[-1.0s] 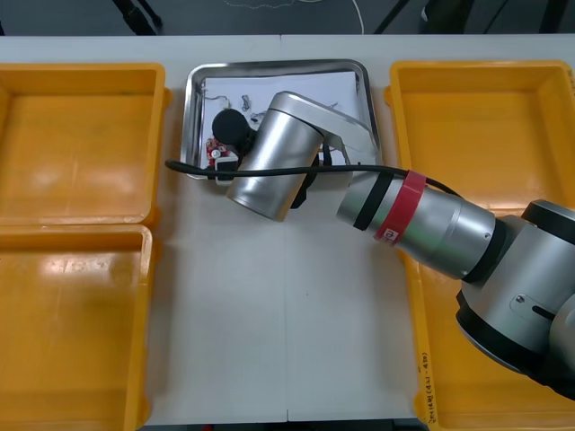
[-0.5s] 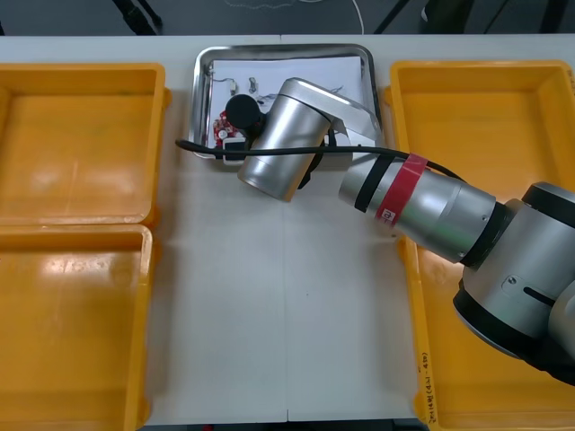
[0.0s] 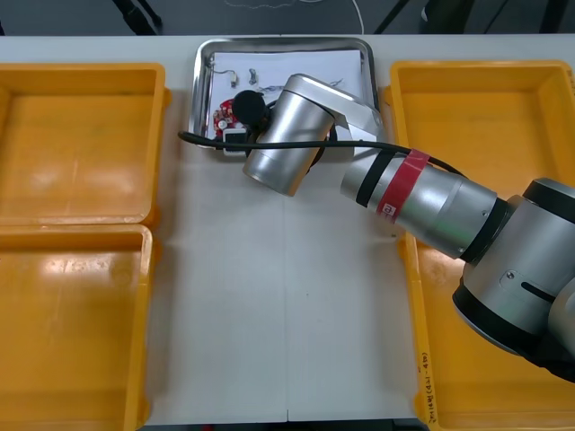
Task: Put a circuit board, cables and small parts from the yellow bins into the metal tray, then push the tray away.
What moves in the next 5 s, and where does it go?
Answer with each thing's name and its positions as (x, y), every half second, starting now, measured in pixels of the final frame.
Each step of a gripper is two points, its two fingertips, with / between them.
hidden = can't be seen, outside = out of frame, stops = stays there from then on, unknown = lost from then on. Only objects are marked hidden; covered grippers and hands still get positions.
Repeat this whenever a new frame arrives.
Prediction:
black robot gripper: (289, 149)/(290, 143) (289, 150)/(290, 142) (288, 156)/(291, 135) (293, 162)/(296, 135) (311, 166)/(314, 137) (325, 182)/(332, 153) (377, 212)/(388, 185) (438, 238)/(451, 211) (488, 264)/(498, 237) (518, 280)/(527, 253) (527, 282)/(535, 255)

